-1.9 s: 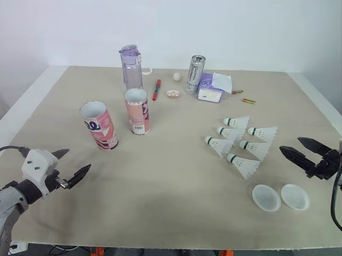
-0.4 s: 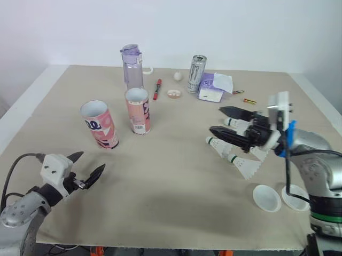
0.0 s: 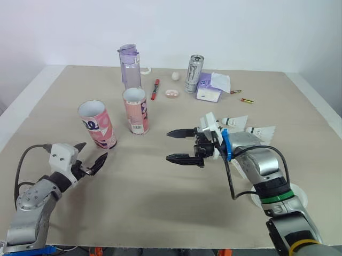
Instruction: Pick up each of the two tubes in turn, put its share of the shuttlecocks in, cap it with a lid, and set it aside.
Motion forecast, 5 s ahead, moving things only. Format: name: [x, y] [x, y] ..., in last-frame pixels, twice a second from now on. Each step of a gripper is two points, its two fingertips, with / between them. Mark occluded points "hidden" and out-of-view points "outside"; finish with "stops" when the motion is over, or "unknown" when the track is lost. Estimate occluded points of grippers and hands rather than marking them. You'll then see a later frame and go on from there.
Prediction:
pink tube with dark lettering: [98, 125] [97, 125] [99, 124] [99, 123] [101, 122] [99, 122] [109, 130] [118, 137] [136, 143] [167, 146] [181, 148]
left gripper: [87, 143]/[108, 153] [89, 137]/[109, 144] [98, 135]/[118, 142] [100, 132]/[120, 138] [103, 130]/[122, 137] [103, 127]/[122, 134] [111, 134]/[127, 143] [119, 141]/[132, 152] [134, 147]/[142, 159] [160, 151]/[160, 164] [171, 153]/[169, 166]
right gripper: [166, 134]/[166, 158] [161, 135]/[161, 159] [162, 134]/[161, 158] [164, 133]/[163, 157] [166, 132]/[165, 156] [167, 133]/[165, 157] [170, 132]/[168, 157] [173, 131]/[171, 157] [191, 136]/[185, 160] [229, 148]/[216, 167] [259, 163]/[241, 177]

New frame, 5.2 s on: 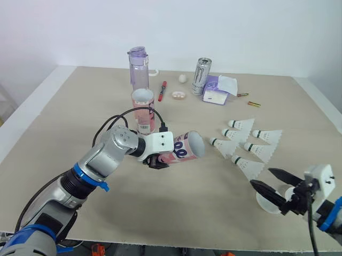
white shuttlecock with green band: [249, 167] [251, 167] [252, 164] [242, 154] [225, 139] [207, 124] [201, 130] [195, 135] [188, 141] stops
right gripper: [268, 169]/[250, 181] [256, 169]/[236, 175] [249, 166]/[237, 169] [238, 157]/[230, 159] [222, 144]/[217, 147] [207, 132]/[205, 134] [219, 136]/[210, 140] [231, 141]/[215, 145] [243, 146]/[220, 151] [235, 145]/[219, 149] [227, 144]/[217, 146]

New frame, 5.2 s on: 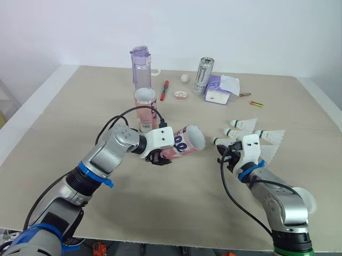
white shuttlecock with green band: [227, 145] [219, 138] [211, 131] [198, 134] [188, 140] stops
white shuttlecock with green band: [263, 151] hidden hidden hidden hidden [261, 150] [261, 150] [261, 149] [263, 148] [255, 130] [224, 122]
right gripper: [224, 144]/[217, 146] [217, 141]/[212, 143] [210, 138]/[207, 140] [203, 131]/[201, 147] [230, 128]/[222, 151] [287, 139]/[267, 145] [277, 152]/[258, 155] [266, 152]/[253, 153] [260, 149]/[256, 150] [251, 135]/[249, 137] [222, 130]/[221, 132]

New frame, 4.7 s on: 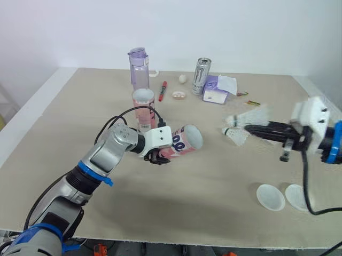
pink tube with dark lettering: [180, 142] [183, 141] [183, 140] [184, 141] [185, 141] [183, 141] [181, 141] [180, 139] [190, 147] [200, 156] [201, 157]
white shuttlecock with green band: [249, 118] [207, 124] [193, 135] [190, 138] [191, 138] hidden hidden [184, 136] [193, 143] [202, 151] [204, 152]
left gripper: [171, 148]/[170, 161] [173, 148]/[173, 161] [174, 148]/[173, 161] [174, 147]/[174, 161] [175, 147]/[174, 161] [173, 147]/[172, 159] [170, 146]/[170, 158] [173, 146]/[174, 159] [185, 153]/[188, 169] [198, 160]/[203, 178] [201, 162]/[205, 180]
right gripper: [246, 126]/[244, 128] [207, 132]/[206, 134] [201, 121]/[202, 150] [196, 125]/[197, 145] [191, 133]/[192, 136] [181, 137]/[182, 140] [177, 137]/[178, 139] [218, 117]/[218, 120] [238, 138]/[238, 144] [259, 159]/[257, 168] [265, 170]/[262, 190]

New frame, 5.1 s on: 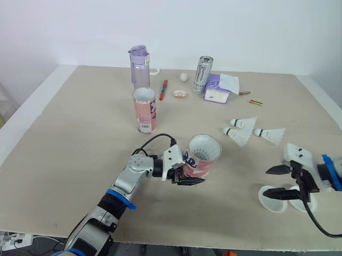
translucent white round lid: [273, 199] [273, 199] [265, 190] [236, 163] [208, 143] [205, 144] stops
right gripper: [266, 172]/[262, 194] [267, 176]/[266, 197] [260, 176]/[259, 180] [230, 148]/[230, 151] [200, 127]/[201, 131] [197, 131]/[198, 134] [195, 129]/[198, 135] [195, 130]/[198, 138] [196, 141]/[196, 144] [201, 133]/[202, 136] [229, 117]/[228, 121]

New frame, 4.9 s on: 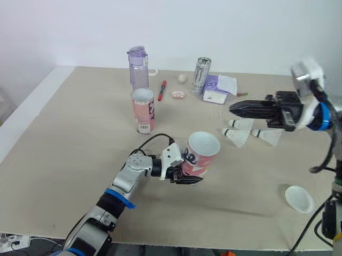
pink tube with dark lettering: [199, 155] [193, 155] [192, 154] [190, 154] [186, 153] [190, 151] [209, 148] [324, 140] [341, 168] [341, 170] [341, 172]
translucent white round lid: [204, 143] [197, 140] [196, 140] [194, 139] [188, 138] [193, 137] [214, 133] [341, 125] hidden hidden hidden
left gripper: [199, 160]/[204, 179] [192, 158]/[198, 181] [183, 155]/[187, 180] [172, 155]/[176, 180] [167, 157]/[172, 182] [165, 158]/[170, 183] [166, 158]/[171, 183] [172, 159]/[176, 185] [177, 157]/[182, 183] stops
right gripper: [229, 107]/[229, 110] [228, 156]/[225, 164] [205, 161]/[201, 184] [191, 156]/[183, 178] [184, 153]/[172, 175] [186, 152]/[173, 172] [201, 149]/[188, 165] [313, 131]/[300, 138] [341, 156]/[340, 166] [341, 156]/[331, 165] [340, 157]/[324, 165]

